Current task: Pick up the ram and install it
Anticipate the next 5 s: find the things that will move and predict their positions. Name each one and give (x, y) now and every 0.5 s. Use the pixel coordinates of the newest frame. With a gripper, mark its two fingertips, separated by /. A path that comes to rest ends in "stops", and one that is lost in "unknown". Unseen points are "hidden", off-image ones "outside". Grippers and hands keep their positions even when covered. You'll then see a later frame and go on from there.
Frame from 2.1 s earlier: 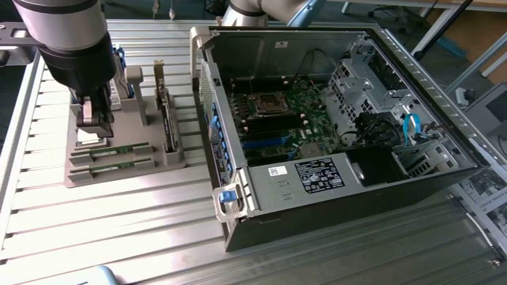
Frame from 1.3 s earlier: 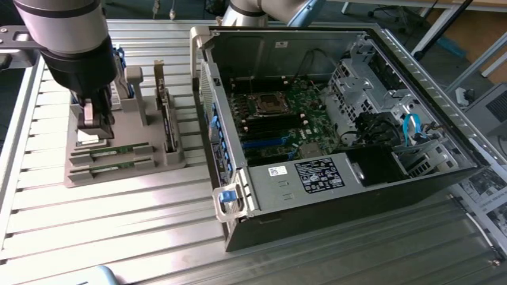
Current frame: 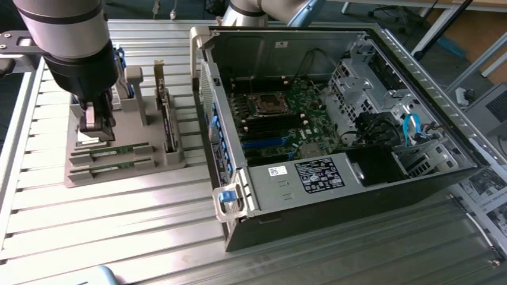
gripper: (108, 127)/(107, 139) (108, 127)/(108, 140) (108, 128)/(108, 141) (109, 129)/(108, 141) (109, 130)/(109, 142) (110, 131)/(109, 143) (110, 132)/(110, 144) (110, 133)/(110, 145) (111, 135)/(110, 147) (111, 137)/(110, 149) (111, 139)/(111, 152)

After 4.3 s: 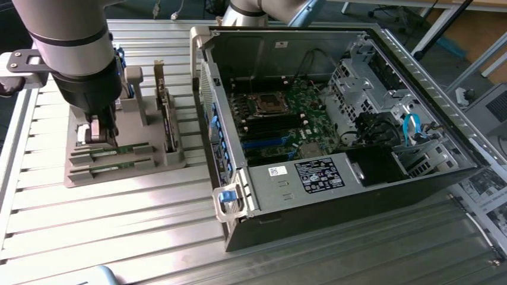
gripper: (111, 136)/(110, 148) (111, 139)/(111, 151) (111, 141)/(111, 153) (112, 143)/(111, 155) (112, 145)/(112, 157) (113, 146)/(112, 159) (113, 149)/(113, 161) (113, 152)/(113, 165) (113, 157)/(113, 170) stops

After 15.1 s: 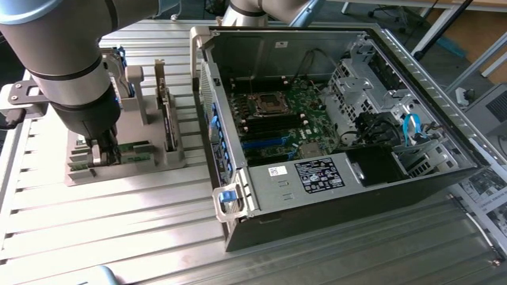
green RAM stick: (110, 162) (110, 161) (109, 160) (109, 159) (109, 158) (108, 157) (107, 155) (106, 153) (106, 152) stops
gripper: (113, 160)/(113, 162) (113, 160)/(113, 161) (112, 159)/(112, 161) (112, 158)/(112, 160) (111, 157)/(111, 159) (111, 155)/(110, 157) (110, 154)/(110, 155) (109, 152)/(109, 154) (108, 150)/(108, 152) (108, 149)/(108, 150) (107, 147)/(107, 148)

